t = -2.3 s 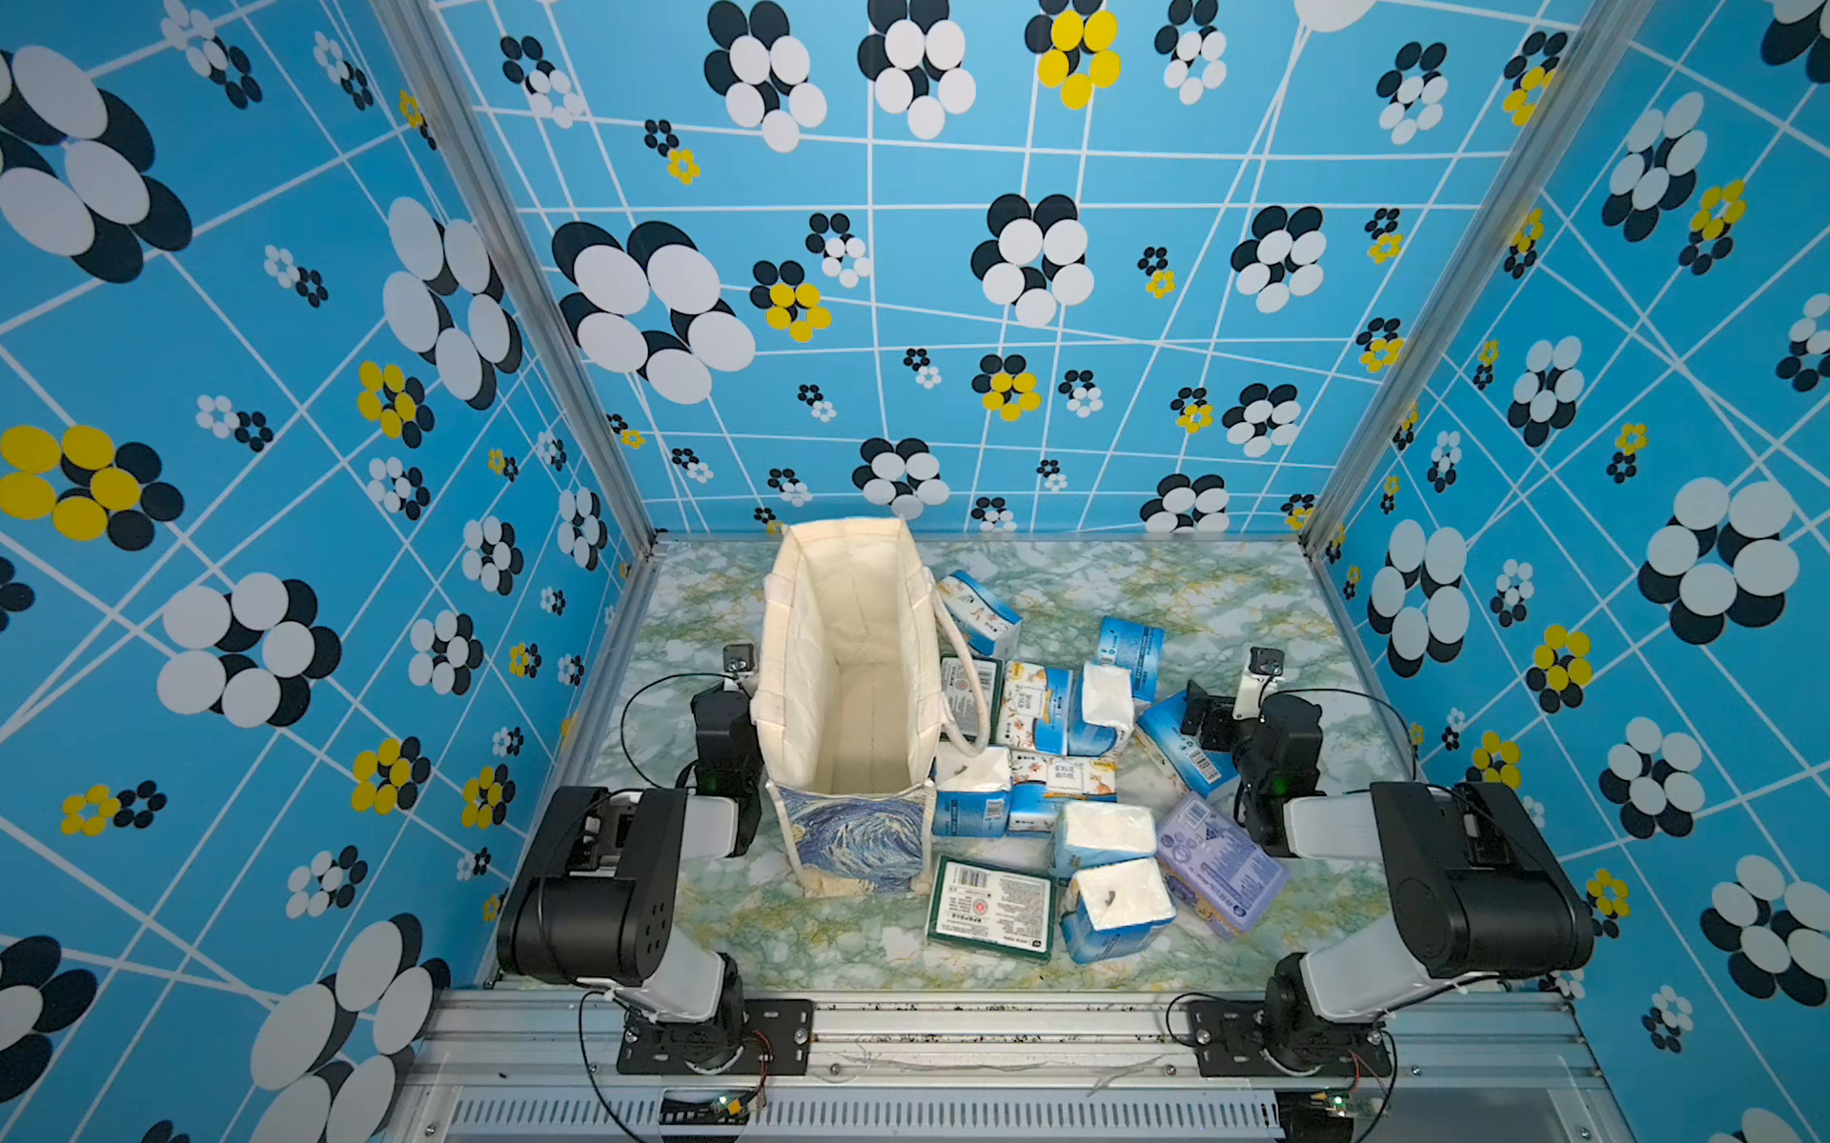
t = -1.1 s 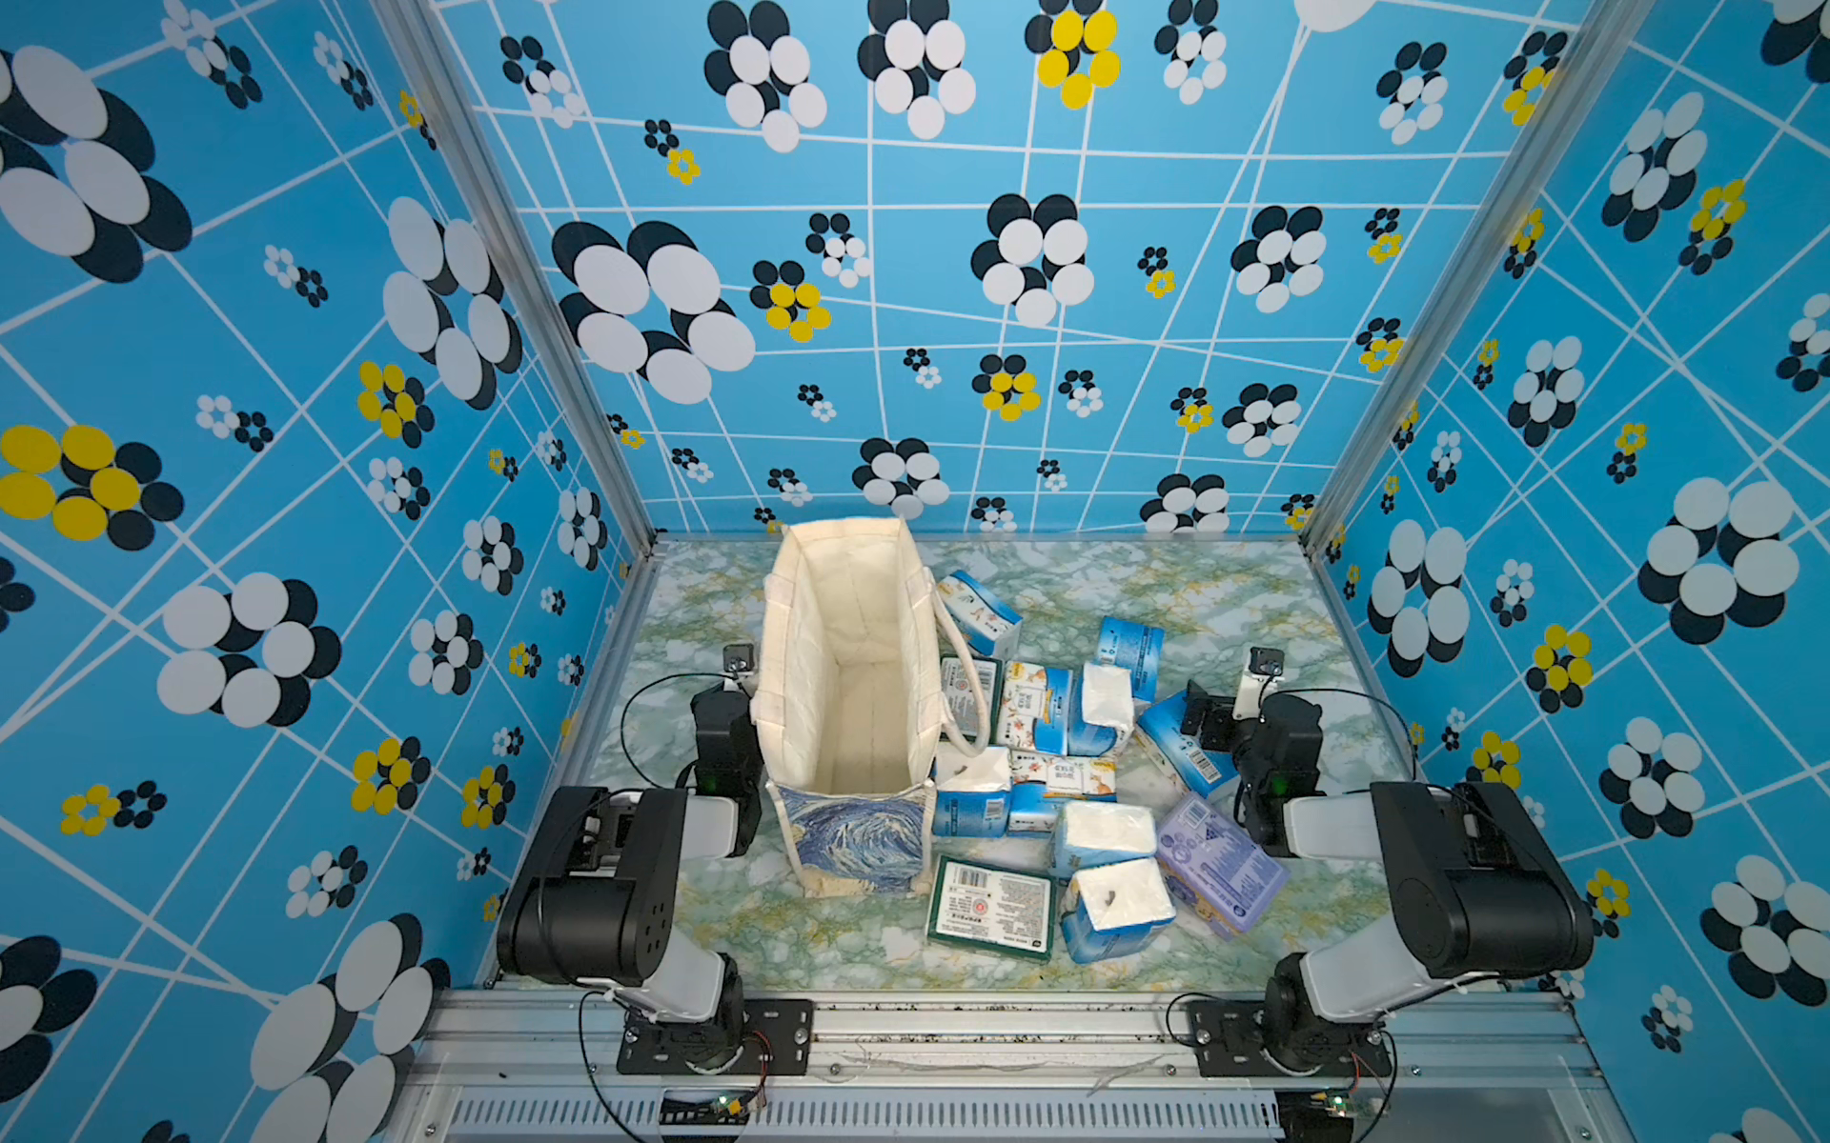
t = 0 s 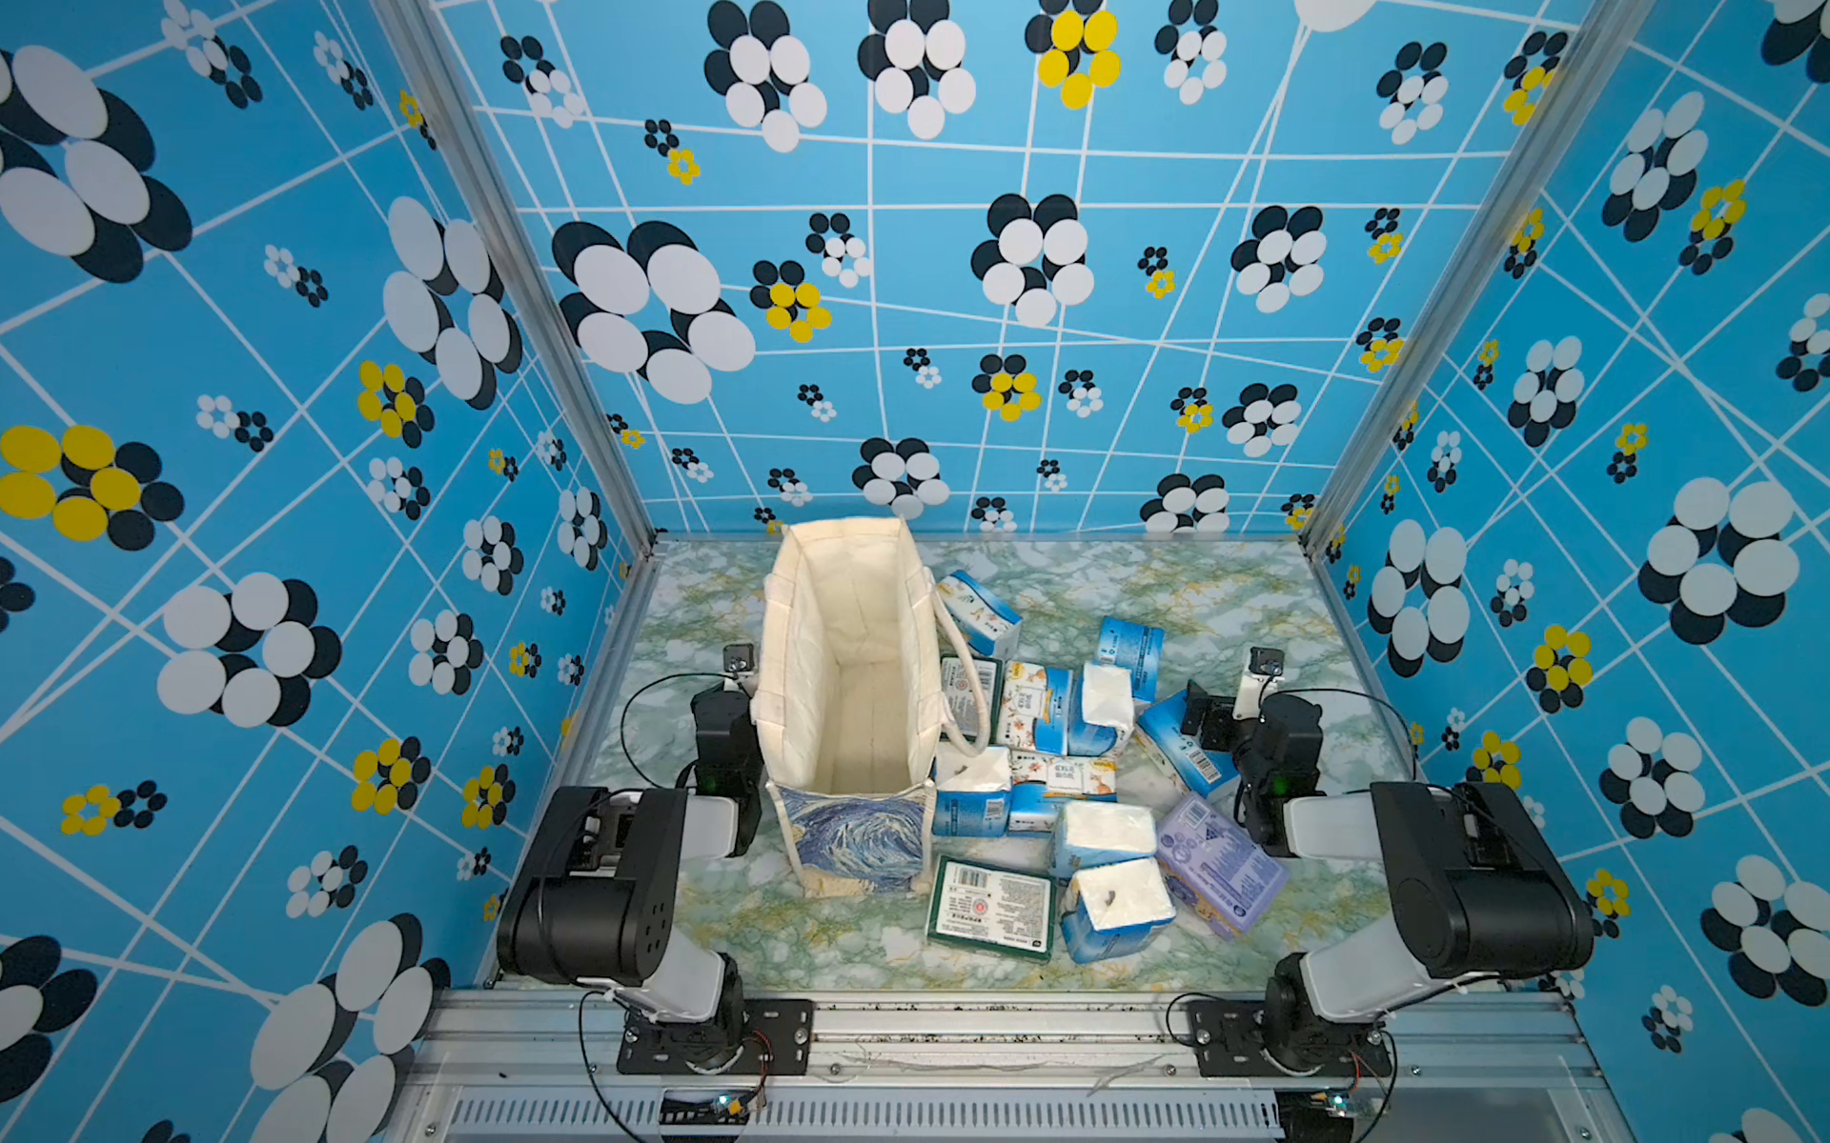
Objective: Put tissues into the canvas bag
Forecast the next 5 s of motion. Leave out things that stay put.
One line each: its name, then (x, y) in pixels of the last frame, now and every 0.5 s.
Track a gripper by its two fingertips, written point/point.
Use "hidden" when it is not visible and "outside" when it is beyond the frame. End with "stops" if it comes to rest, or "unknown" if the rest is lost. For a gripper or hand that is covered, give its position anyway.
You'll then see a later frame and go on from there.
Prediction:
robot's left gripper: (729, 684)/(797, 683) (729, 684)/(797, 683) (729, 684)/(797, 683) (729, 684)/(797, 683) (729, 684)/(797, 683) (684, 624)/(758, 613) (649, 614)/(732, 597) (717, 647)/(777, 629) (759, 647)/(795, 634) (781, 644)/(782, 644) (785, 630)/(786, 630)
robot's right gripper: (1191, 684)/(1259, 691) (1191, 684)/(1259, 690) (1191, 684)/(1259, 690) (1191, 684)/(1259, 691) (1191, 684)/(1259, 691) (1191, 684)/(1259, 691) (1195, 683)/(1256, 690) (1221, 603)/(1286, 612) (1193, 642)/(1245, 656) (1123, 652)/(1177, 655) (1088, 682)/(1158, 684)

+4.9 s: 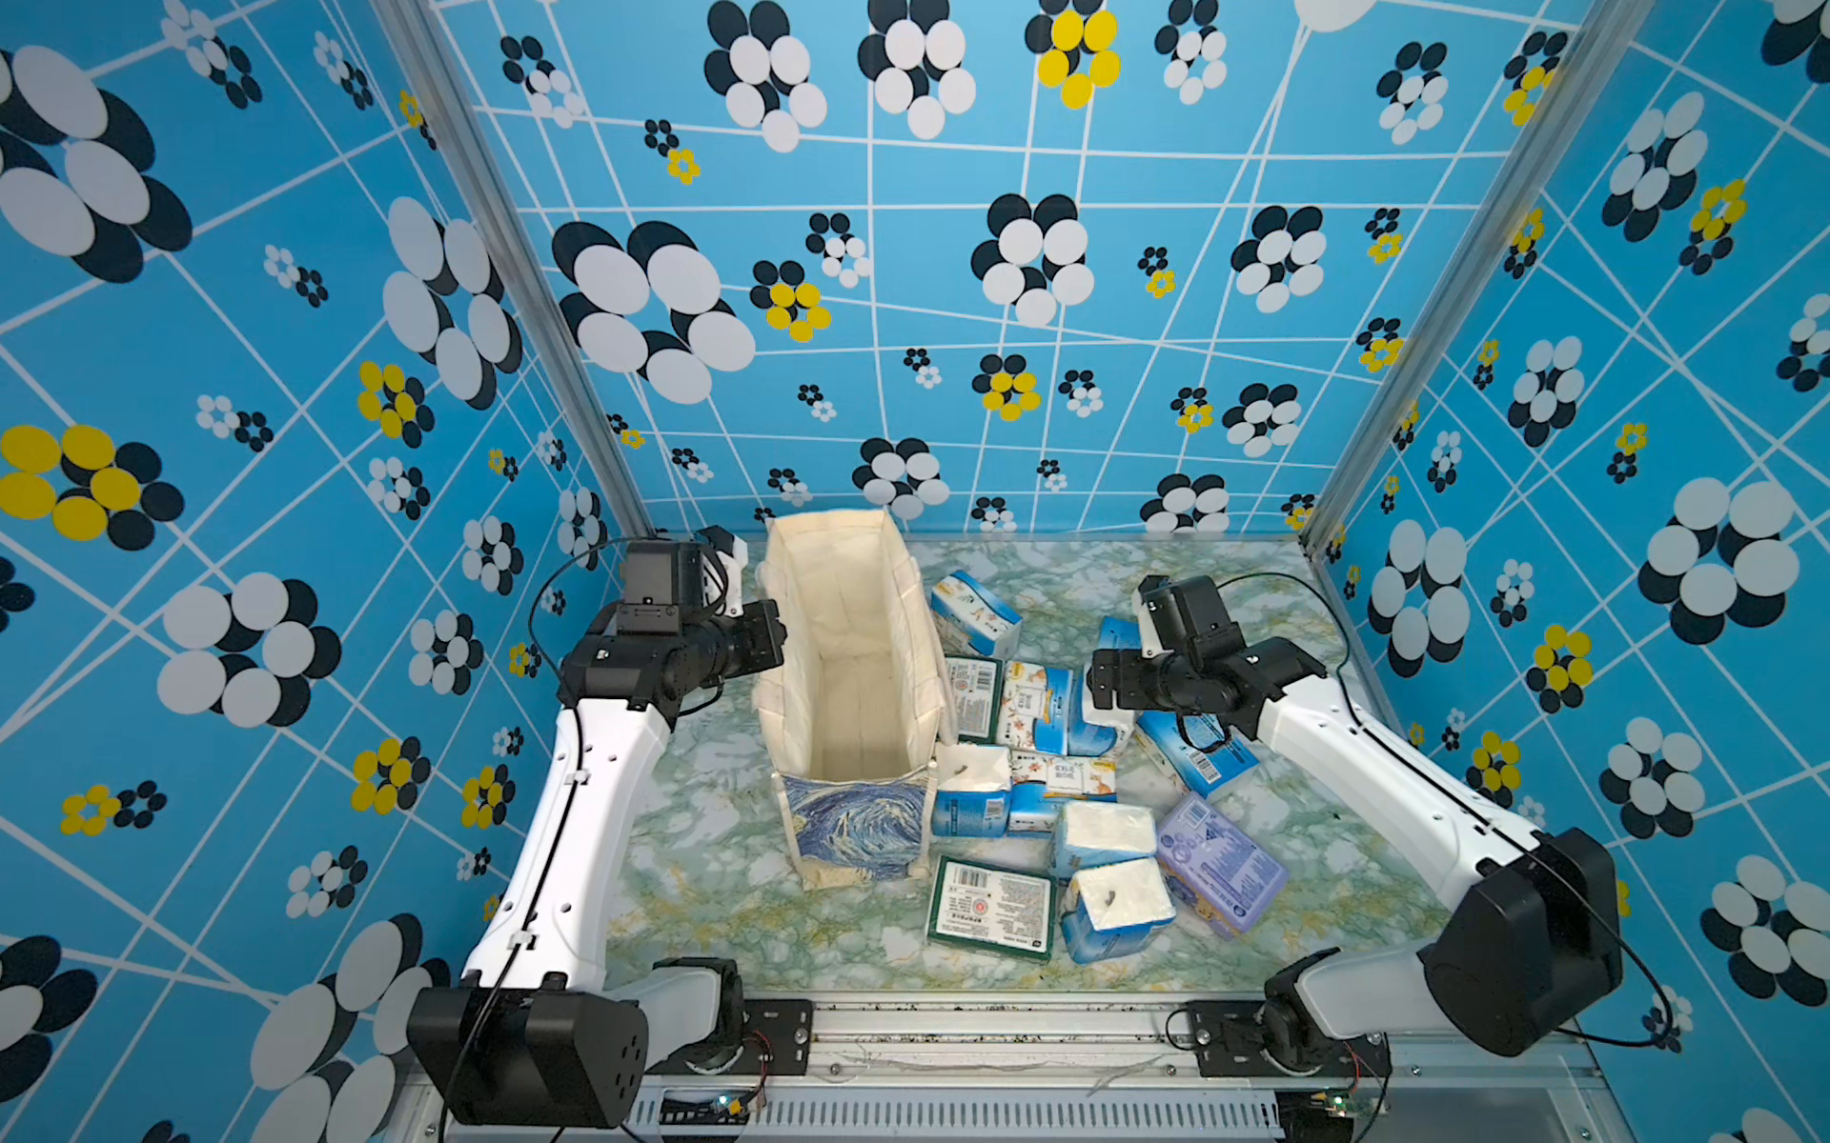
cream canvas bag: (852, 694) (866, 691) (882, 687) (890, 685) (895, 683) (892, 683) (885, 684) (879, 687) stops
blue and white tissue pack: (1101, 709) (1101, 709) (1102, 709) (1041, 630) (964, 531) (895, 592) (880, 638) (870, 673) stops
robot's left gripper: (784, 632)/(785, 631) (800, 620)/(801, 620) (819, 613)/(820, 613) (836, 614)/(837, 614) (840, 612)/(841, 612) (832, 614)/(833, 614) (823, 616)/(825, 616) stops
robot's right gripper: (1090, 679)/(1158, 680) (1074, 693)/(1138, 694) (1090, 687)/(1117, 687) (1109, 613)/(1137, 613) (984, 514)/(1008, 507) (886, 568)/(917, 556) (899, 570)/(950, 546) (1046, 643)/(1108, 606) (1020, 769)/(1066, 716) (995, 802)/(1030, 738) (978, 802)/(1007, 736)

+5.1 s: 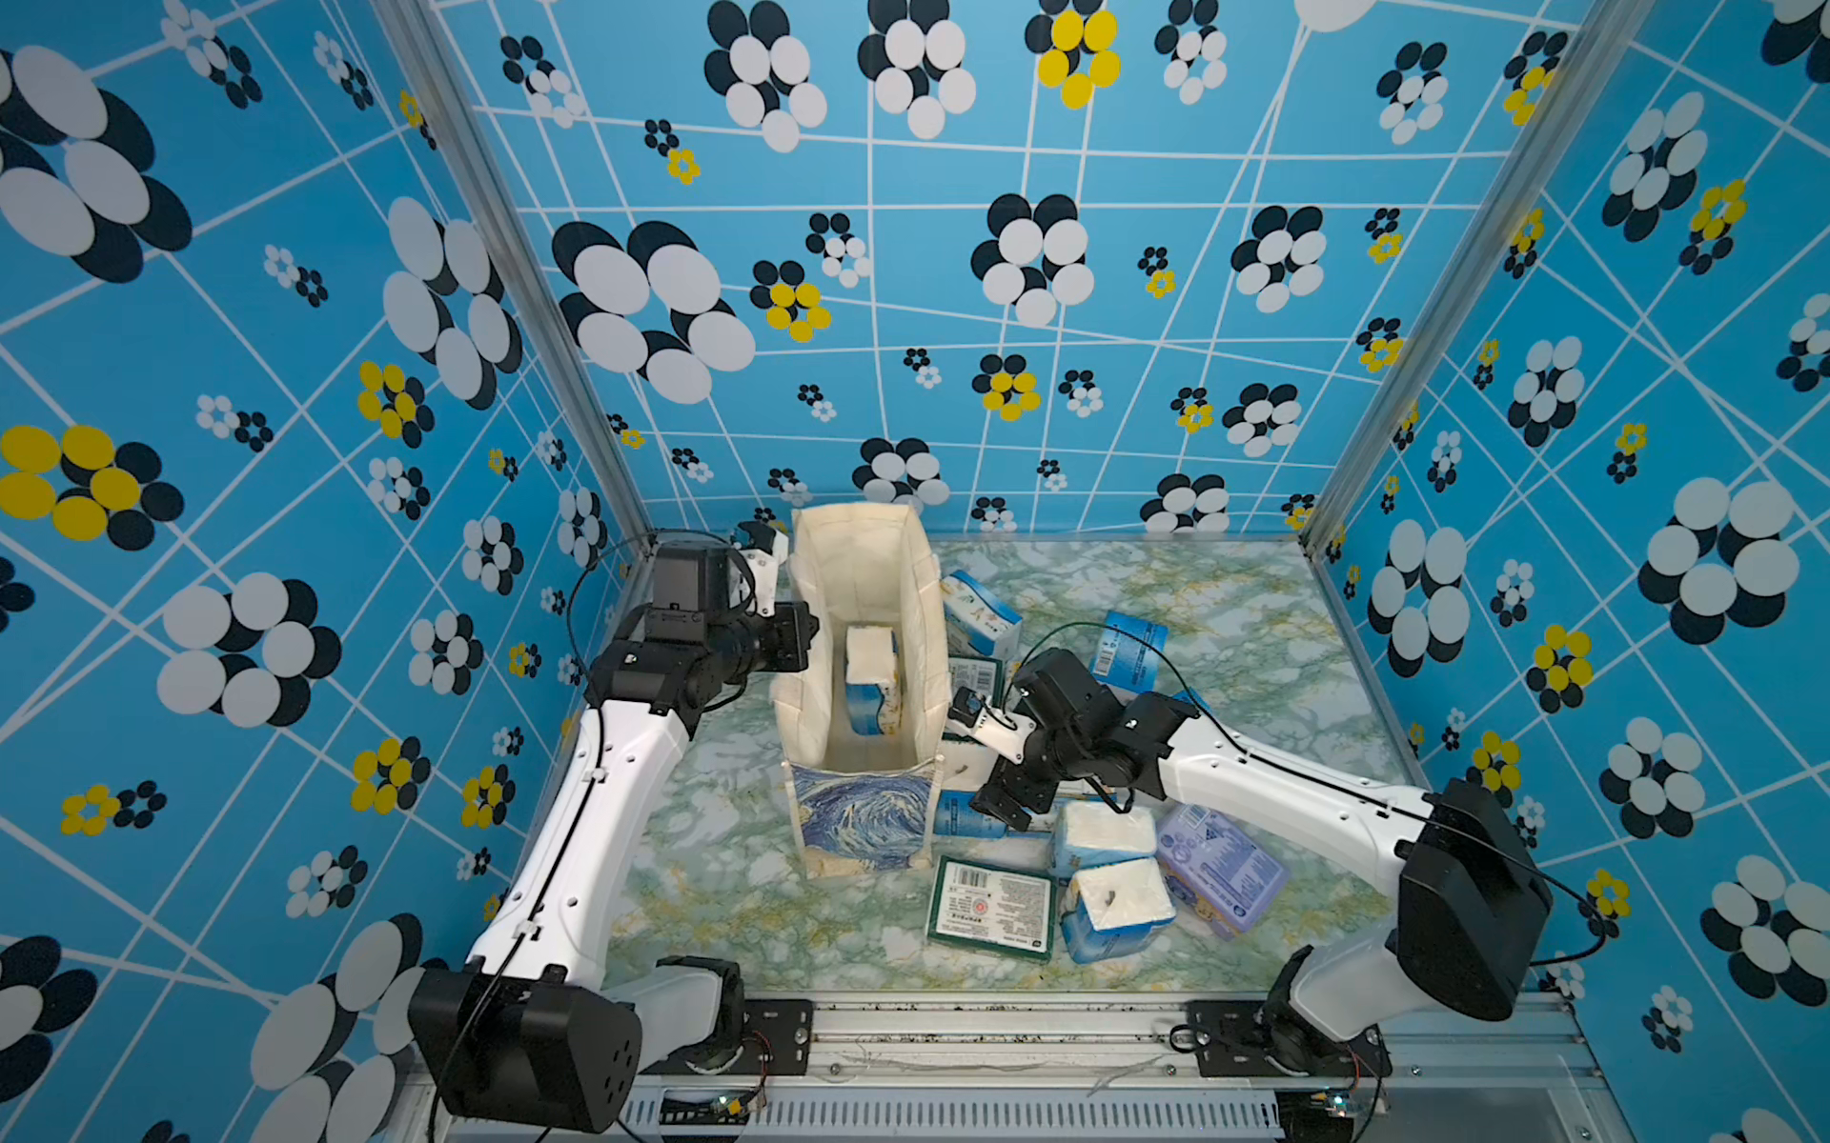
blue and white tissue pack: (972, 792) (972, 789) (1006, 677) (989, 577) (895, 620) (882, 676) (869, 719) (853, 714) (842, 714) stops
robot's left gripper: (817, 624)/(818, 624) (816, 625)/(817, 625) (809, 624)/(810, 624) (813, 619)/(814, 619) (818, 610)/(819, 610) (817, 608)/(818, 608) (814, 606)/(816, 606) (815, 596)/(818, 596) (791, 569)/(797, 569) (781, 589)/(788, 589) (729, 609)/(783, 607)
robot's right gripper: (973, 805)/(1001, 740) (970, 785)/(979, 765) (1016, 685)/(1033, 668) (1012, 580)/(1034, 565) (908, 619)/(926, 606) (883, 664)/(928, 633) (951, 572)/(994, 555) (936, 607)/(943, 605) (932, 654)/(936, 652) (923, 629)/(948, 618) (981, 576)/(1040, 547)

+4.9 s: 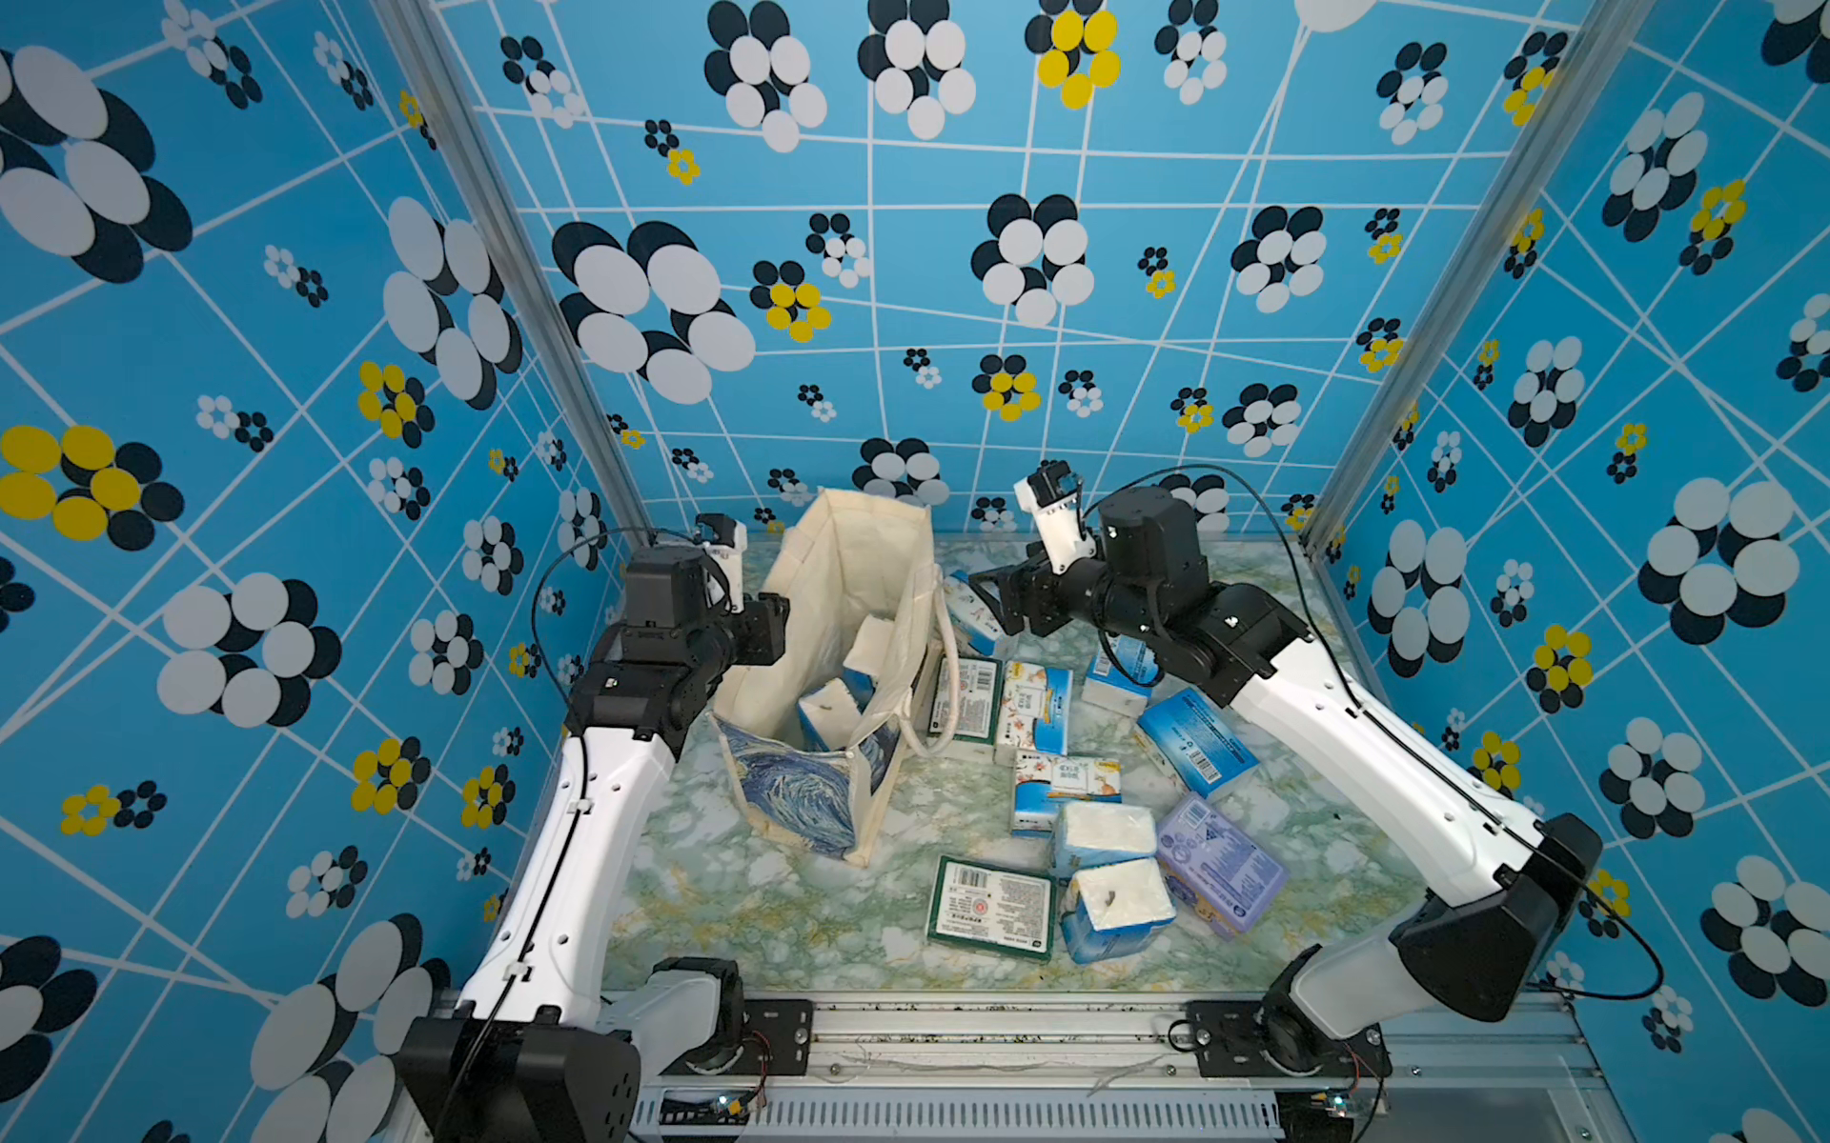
blue, white and orange tissue pack: (975, 609) (975, 609) (975, 609) (975, 609) (975, 610) (991, 589) (1052, 503) (928, 542) (843, 622) (831, 661) (835, 663)
robot's left gripper: (745, 603)/(787, 604) (698, 622)/(763, 615) (707, 633)/(774, 623) (711, 640)/(776, 630) (720, 644)/(782, 633) (724, 644)/(785, 634) (720, 645)/(768, 636) (729, 646)/(766, 639) (742, 641)/(756, 638) stops
robot's right gripper: (972, 581)/(1027, 552) (974, 603)/(1032, 570) (972, 617)/(1027, 586) (965, 625)/(1014, 598) (961, 636)/(1007, 613) (985, 628)/(1001, 622) (1059, 526)/(1082, 521) (913, 578)/(930, 563) (845, 655)/(861, 641) (843, 666)/(885, 631) (935, 572)/(974, 558)

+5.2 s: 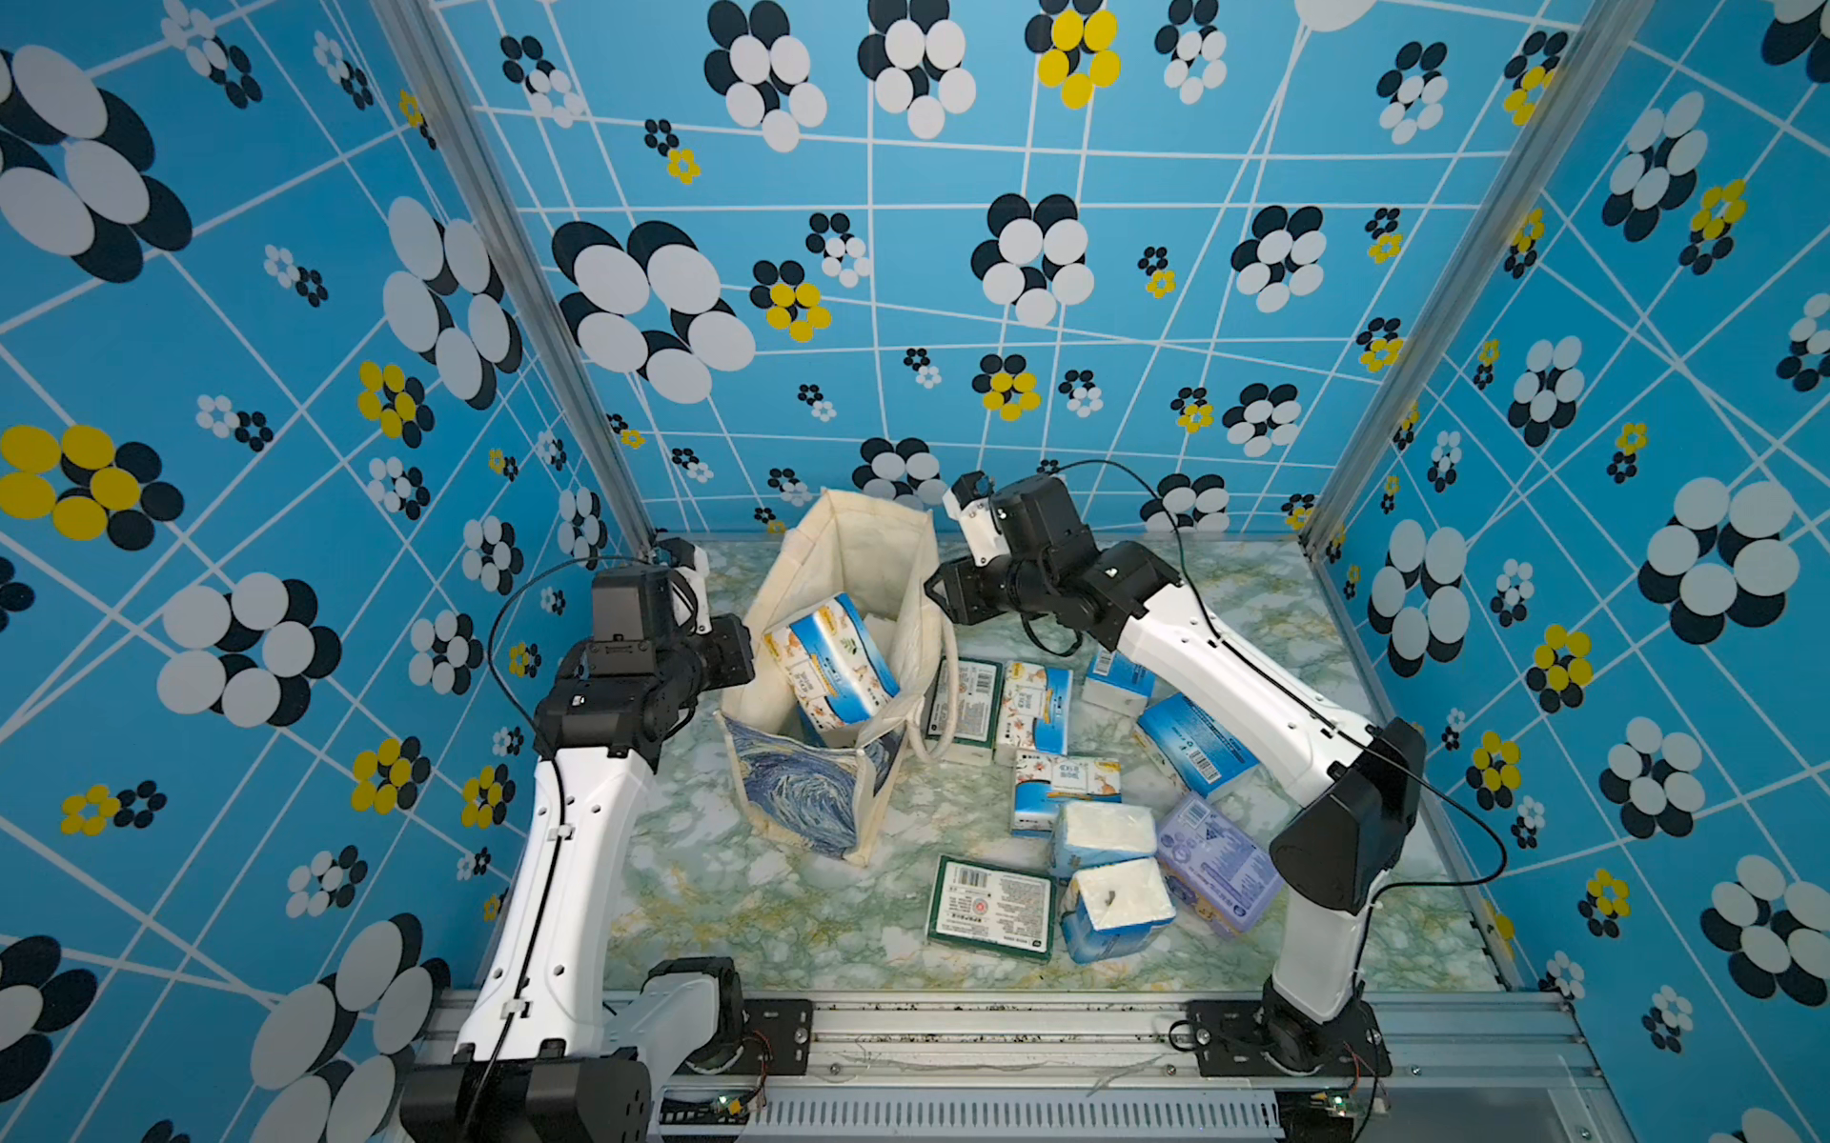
blue, white and orange tissue pack: (835, 663) (841, 663) (853, 649) stops
robot's right gripper: (927, 588)/(958, 578) (924, 601)/(934, 598) (929, 599)/(931, 598) (940, 591)/(942, 590) (938, 595)/(940, 594) (953, 591)/(990, 577) (1108, 679)/(1166, 666) (1107, 819)/(1157, 784) (1099, 850)/(1141, 796) (1092, 853)/(1127, 794) (1078, 857)/(1110, 799)

